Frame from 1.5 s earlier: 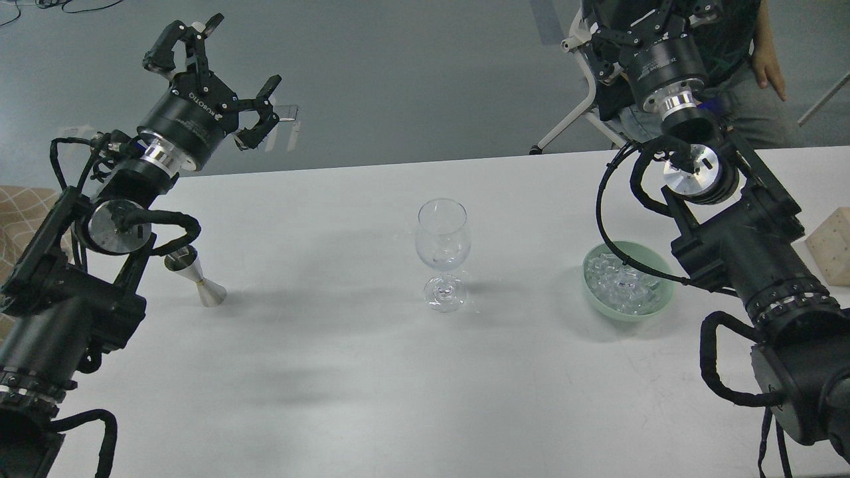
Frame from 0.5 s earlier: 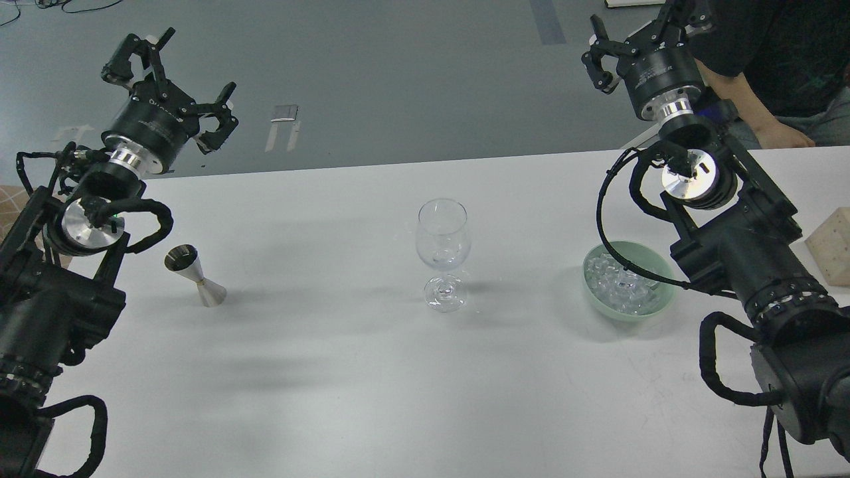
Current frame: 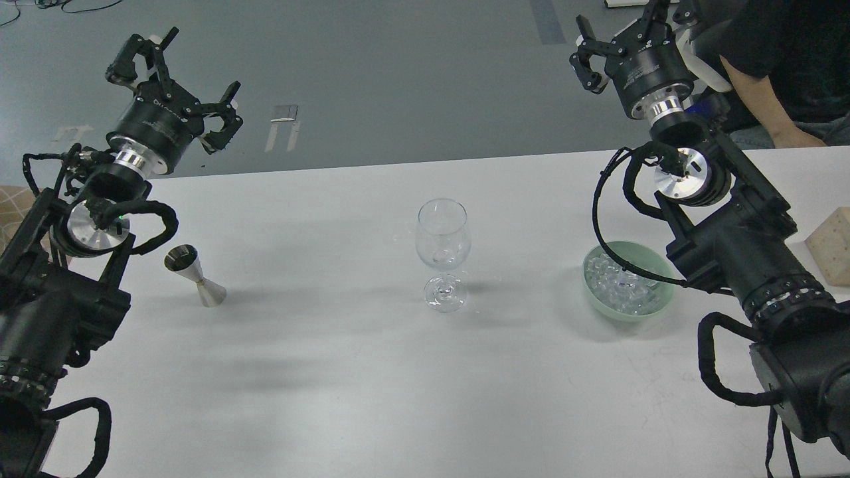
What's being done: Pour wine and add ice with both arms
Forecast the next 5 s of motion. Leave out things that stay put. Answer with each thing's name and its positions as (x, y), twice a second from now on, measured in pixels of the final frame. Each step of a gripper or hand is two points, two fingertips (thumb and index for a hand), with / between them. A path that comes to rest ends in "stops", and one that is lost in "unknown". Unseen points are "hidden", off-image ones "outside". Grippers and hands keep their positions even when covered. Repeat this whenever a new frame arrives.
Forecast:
robot's left gripper: (175, 32)/(233, 81) (172, 30)/(231, 79) (168, 22)/(228, 71) (159, 21)/(221, 70) (162, 16)/(225, 65) (106, 15)/(177, 62) (6, 136)/(93, 164) (48, 262)/(126, 268) (118, 290)/(185, 294) (157, 281)/(216, 286) (169, 262)/(214, 266)
robot's right gripper: outside/(582, 18) outside/(581, 12) outside/(580, 13) outside/(578, 2) outside outside outside/(577, 4) outside/(577, 8) stops

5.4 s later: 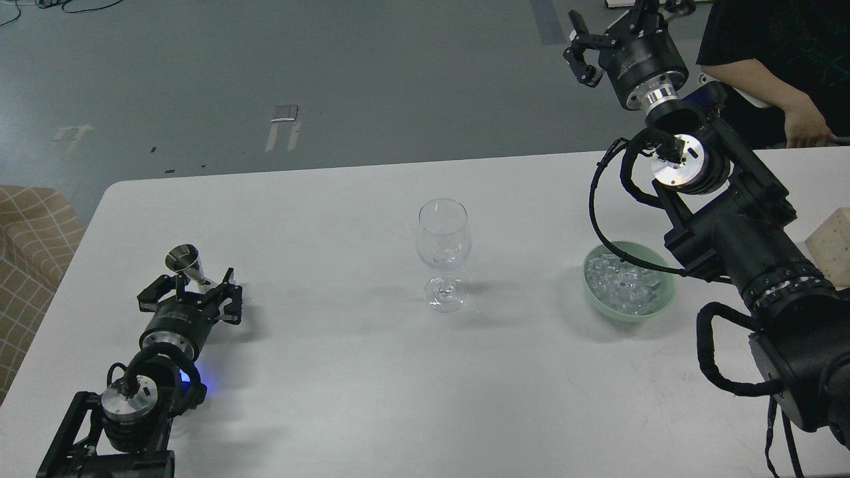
steel jigger: (197, 275) (197, 275) (198, 274) (203, 272) (205, 267) (199, 237) (213, 201) (276, 205) (320, 193) (344, 182) (361, 184)
robot's left gripper: (193, 265)/(228, 270) (196, 267)/(226, 271) (202, 265)/(216, 267) (209, 265)/(209, 265) (210, 260)/(210, 260) (205, 230)/(205, 230) (217, 179)/(217, 179) (292, 191)/(292, 191) (344, 183)/(344, 183) (361, 170)/(361, 170) (397, 177)/(397, 177)

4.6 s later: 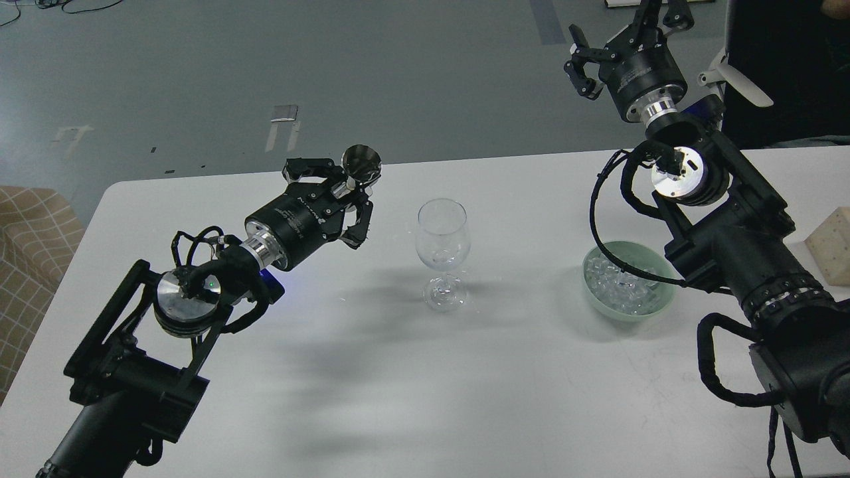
steel jigger: (348, 181) (365, 185) (381, 190) (393, 191) (392, 194) (388, 186) (388, 178) (388, 171) (388, 164) (389, 157) (390, 146)
human hand: outside outside outside (768, 97)/(773, 109) (769, 89)/(780, 102) (777, 105)/(780, 119) (786, 104)/(789, 119) (790, 104)/(794, 118) stops
robot's left gripper: (370, 168)/(370, 168) (398, 179)/(398, 179) (396, 180)/(396, 180) (410, 178)/(410, 178) (408, 179)/(408, 179) (403, 173)/(403, 173) (402, 168)/(402, 168) (401, 156)/(401, 156) (399, 147)/(399, 147) (403, 139)/(403, 139) (400, 127)/(400, 127)

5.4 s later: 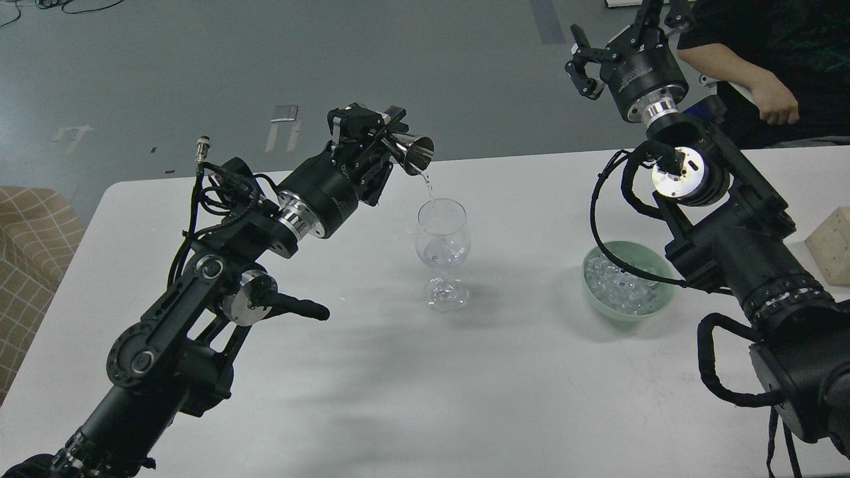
steel jigger: (390, 138) (397, 133) (352, 120) (275, 111) (201, 215) (201, 253) (203, 261) (206, 268) (208, 272) stops
robot's left gripper: (401, 116)/(401, 116) (411, 109)/(411, 109) (407, 105)/(407, 105) (274, 108)/(274, 108) (201, 213)/(201, 213) (211, 246)/(211, 246) (202, 250)/(219, 252) (199, 250)/(223, 252) (197, 249)/(224, 251) (180, 251)/(236, 258) (171, 256)/(228, 263)

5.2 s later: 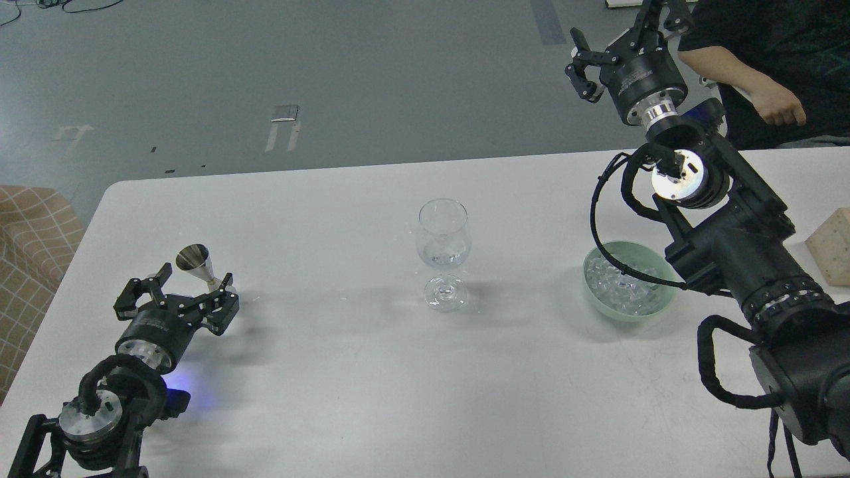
human hand: (797, 106)/(804, 122) (800, 105)/(807, 120) (801, 105)/(808, 119) (797, 104)/(804, 118) (784, 98)/(791, 112) (773, 97)/(778, 112) (751, 90)/(755, 106) (754, 91)/(758, 105) stops
robot's left gripper: (169, 265)/(226, 274) (168, 280)/(224, 291) (12, 303)/(86, 315) outside/(50, 160) (90, 62)/(151, 113) (113, 72)/(170, 122) (124, 75)/(181, 125) stops
robot's right gripper: outside/(577, 31) outside/(577, 31) outside/(576, 31) outside/(596, 61) (659, 102)/(684, 128) (642, 214)/(686, 200) (622, 259)/(656, 246) (610, 273)/(643, 262) (604, 284)/(633, 275) (599, 278)/(625, 270) (602, 280)/(624, 273)

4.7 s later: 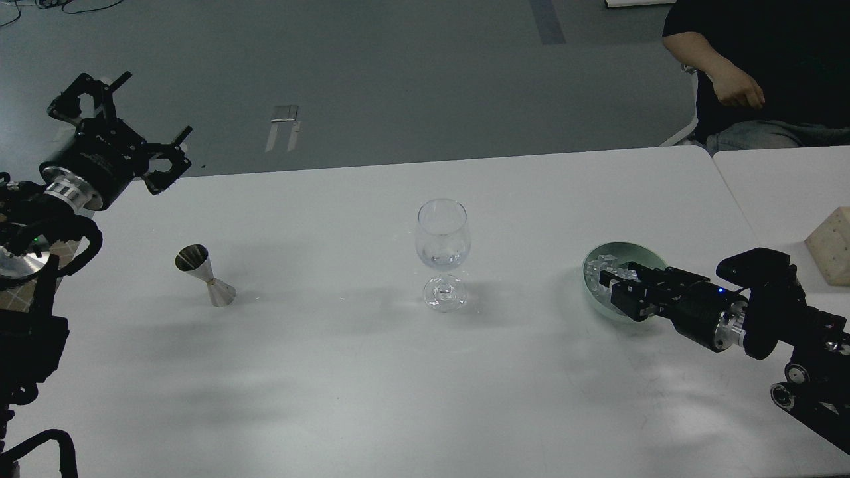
clear ice cube: (612, 275) (616, 272) (623, 270) (624, 194) (541, 125) (455, 178) (425, 200) (425, 201) (428, 209) (434, 230) (441, 251)
robot's left gripper: (127, 76)/(184, 125) (125, 75)/(182, 125) (125, 75)/(181, 125) (124, 73)/(181, 123) (124, 70)/(181, 120) (126, 71)/(183, 121) (126, 71)/(183, 121) (125, 69)/(182, 119) (125, 69)/(182, 119) (124, 68)/(181, 118) (120, 58)/(179, 109)
robot's right gripper: (601, 282)/(626, 274) (607, 278)/(624, 273) (621, 276)/(621, 276) (623, 202)/(623, 202) (533, 133)/(533, 133) (430, 190)/(430, 190) (421, 211)/(424, 207) (418, 215)/(428, 203) (413, 221)/(438, 192) (408, 203)/(445, 165) (445, 28)/(491, 30)

